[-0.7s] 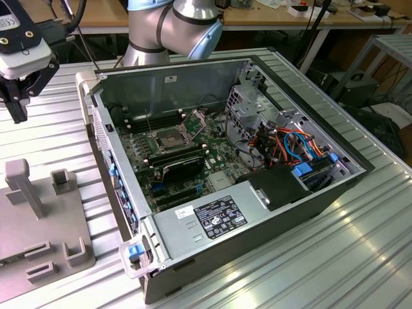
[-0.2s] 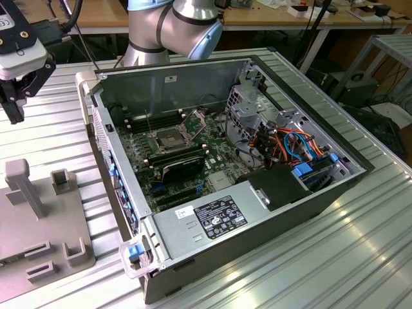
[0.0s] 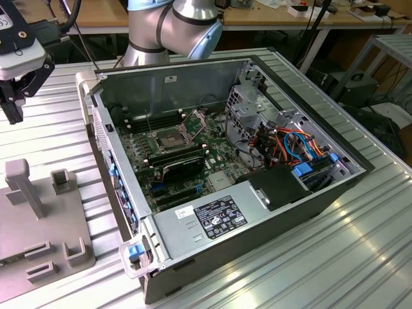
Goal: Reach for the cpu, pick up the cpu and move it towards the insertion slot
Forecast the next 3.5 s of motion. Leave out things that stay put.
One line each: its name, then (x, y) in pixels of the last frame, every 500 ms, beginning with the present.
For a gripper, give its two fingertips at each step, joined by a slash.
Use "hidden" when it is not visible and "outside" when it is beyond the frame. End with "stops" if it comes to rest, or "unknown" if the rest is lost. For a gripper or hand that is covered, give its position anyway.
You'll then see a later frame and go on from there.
gripper: (15, 117)/(15, 117) (12, 118)/(11, 118) (9, 118)/(8, 119) (6, 119)/(5, 119) (2, 120)/(2, 120) (1, 120)/(0, 120) stops

